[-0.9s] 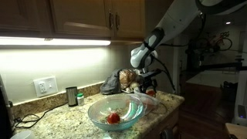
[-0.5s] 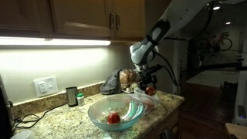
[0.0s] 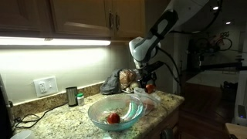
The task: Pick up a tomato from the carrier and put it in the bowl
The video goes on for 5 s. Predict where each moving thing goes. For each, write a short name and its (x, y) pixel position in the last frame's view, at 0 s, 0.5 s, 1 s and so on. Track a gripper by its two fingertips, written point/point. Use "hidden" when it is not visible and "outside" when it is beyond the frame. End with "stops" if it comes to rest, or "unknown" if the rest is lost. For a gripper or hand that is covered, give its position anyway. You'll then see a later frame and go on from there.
red tomato: (150, 88) (149, 86) (145, 87) (141, 89) (139, 91) (138, 92) (136, 92) (135, 93) (133, 93) (131, 96) (129, 98)
black robot gripper: (146, 90)/(154, 87) (144, 88)/(153, 85) (141, 90)/(149, 87) (139, 92)/(145, 88) (138, 94)/(142, 90) (136, 95)/(139, 90) (135, 95)/(137, 91) (134, 95)/(135, 91) (132, 96)/(134, 92) (130, 97)/(132, 93) (127, 98)/(130, 95)

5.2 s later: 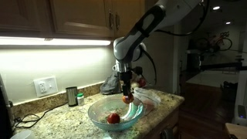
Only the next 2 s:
red tomato: (128, 98) (127, 99) (127, 99) (115, 112) (115, 113)

